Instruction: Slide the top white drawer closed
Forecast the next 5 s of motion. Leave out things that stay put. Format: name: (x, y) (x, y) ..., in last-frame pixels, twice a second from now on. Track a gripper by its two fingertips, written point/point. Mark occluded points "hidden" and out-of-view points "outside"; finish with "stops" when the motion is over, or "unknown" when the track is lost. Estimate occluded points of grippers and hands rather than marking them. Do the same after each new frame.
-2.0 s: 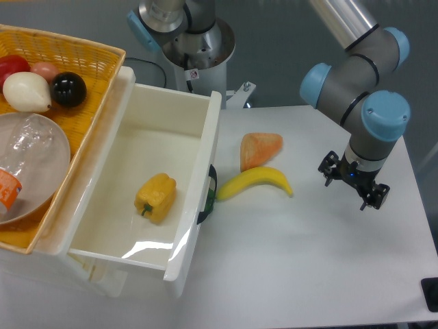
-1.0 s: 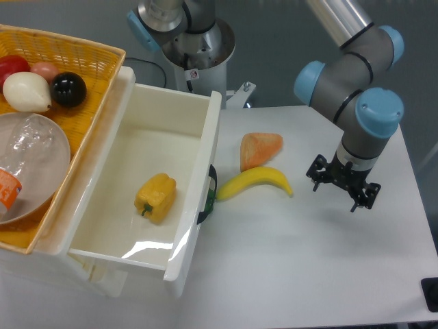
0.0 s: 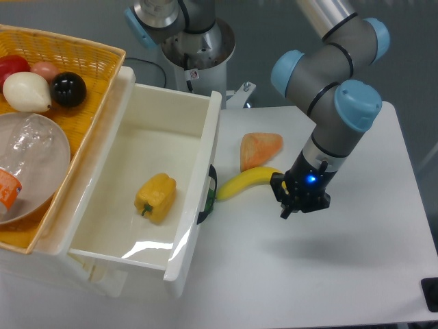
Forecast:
top white drawer: (145, 186) (145, 186) (145, 186) (145, 186) (145, 186) (140, 184) (136, 183) (130, 181) (119, 179) (107, 176) (101, 176)
yellow bell pepper: (156, 197) (156, 197) (156, 197) (156, 197) (156, 197) (152, 195) (148, 194) (143, 192) (133, 190) (121, 188) (115, 187)
white drawer cabinet: (65, 188) (65, 188) (65, 188) (65, 188) (65, 188) (64, 188) (64, 188) (64, 188) (62, 188) (55, 186) (50, 185)
yellow wicker basket: (42, 130) (42, 130) (42, 130) (42, 130) (42, 130) (41, 130) (41, 130) (41, 130) (39, 129) (34, 127) (30, 126)
black ball: (68, 90) (68, 90) (68, 90) (68, 90) (68, 90) (67, 90) (67, 90) (67, 90) (65, 89) (58, 87) (52, 87)
white pear: (27, 93) (27, 93) (27, 93) (27, 93) (27, 93) (26, 93) (25, 93) (25, 93) (23, 92) (17, 90) (12, 89)
pink egg: (45, 73) (45, 73) (45, 73) (45, 73) (45, 73) (43, 73) (43, 73) (43, 73) (41, 72) (34, 70) (29, 70)
red pepper: (11, 70) (11, 70) (11, 70) (11, 70) (11, 70) (10, 70) (10, 70) (10, 70) (8, 69) (5, 67) (3, 66)
grey plate: (22, 167) (22, 167) (22, 167) (22, 167) (22, 167) (21, 167) (21, 167) (21, 167) (18, 166) (12, 164) (7, 162)
clear bottle with orange label: (17, 167) (17, 167) (17, 167) (17, 167) (17, 167) (16, 167) (16, 167) (16, 167) (14, 165) (8, 162) (4, 160)
gripper: (285, 217)/(279, 214) (260, 219)/(260, 219) (232, 205)/(232, 205) (222, 203)/(222, 203) (216, 200)/(216, 200) (206, 198)/(206, 198) (205, 197)/(205, 197) (197, 192)/(197, 192) (189, 190)/(189, 190) (174, 186)/(174, 186) (166, 185)/(166, 185)

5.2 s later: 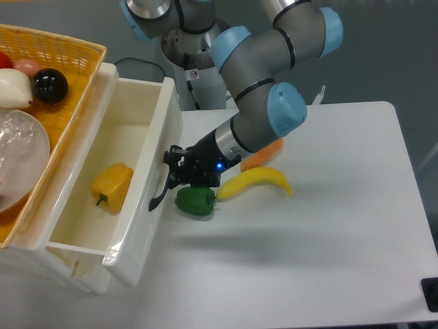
top white drawer: (99, 175) (95, 175) (89, 175) (80, 173) (72, 173) (64, 172) (58, 171) (53, 171) (49, 170) stops
yellow bell pepper: (113, 187) (109, 187) (103, 186) (95, 185) (87, 184) (79, 183) hidden hidden hidden hidden hidden
gripper: (166, 186)/(166, 186) (163, 187)/(163, 187) (156, 186)/(156, 186) (147, 184)/(147, 184) (139, 184)/(139, 184) (130, 181)/(130, 181) (128, 179)/(128, 179) (122, 178)/(122, 178) (117, 177)/(117, 177) (117, 178)/(116, 177) (197, 199)/(163, 183)

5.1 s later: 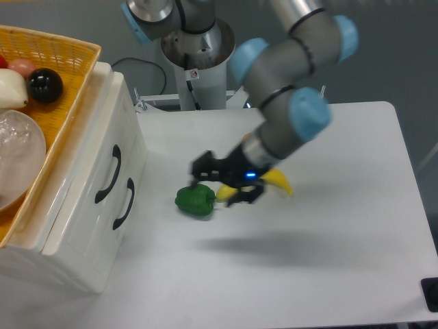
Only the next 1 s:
gripper: (220, 203)/(186, 187) (327, 204)/(289, 193) (396, 186)/(362, 166)

